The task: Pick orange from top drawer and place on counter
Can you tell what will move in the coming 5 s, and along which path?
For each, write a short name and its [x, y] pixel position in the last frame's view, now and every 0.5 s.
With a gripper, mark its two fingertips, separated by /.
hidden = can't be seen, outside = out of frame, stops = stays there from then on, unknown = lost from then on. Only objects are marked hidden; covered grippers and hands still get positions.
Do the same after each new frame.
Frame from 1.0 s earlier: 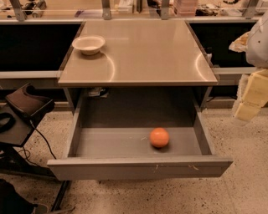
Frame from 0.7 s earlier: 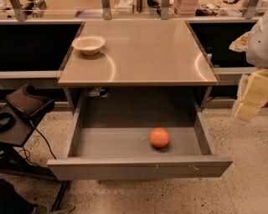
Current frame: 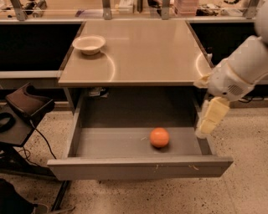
gripper: [200, 135]/[194, 84] [182, 134]/[182, 89] [175, 130]/[180, 86] [168, 135]/[177, 94] [161, 138]/[175, 103] [159, 141]/[172, 105] [157, 144]/[170, 108] [155, 147]/[171, 112] [154, 150]/[171, 115] [154, 145]/[166, 120] [155, 140]/[161, 125]

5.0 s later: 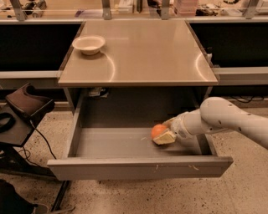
orange: [161, 134] [164, 125] [175, 110] [195, 81] [211, 47] [196, 37] [177, 36] [171, 45] [165, 53] stops
gripper: [155, 140]/[161, 125] [159, 132]/[164, 117] [170, 116]/[174, 102] [190, 87]/[196, 73] [206, 53]/[212, 38] [189, 42]/[196, 30] [169, 41]/[176, 31] [163, 51]/[170, 39] [157, 61]/[165, 47] [158, 60]/[166, 47] [157, 62]/[167, 46]

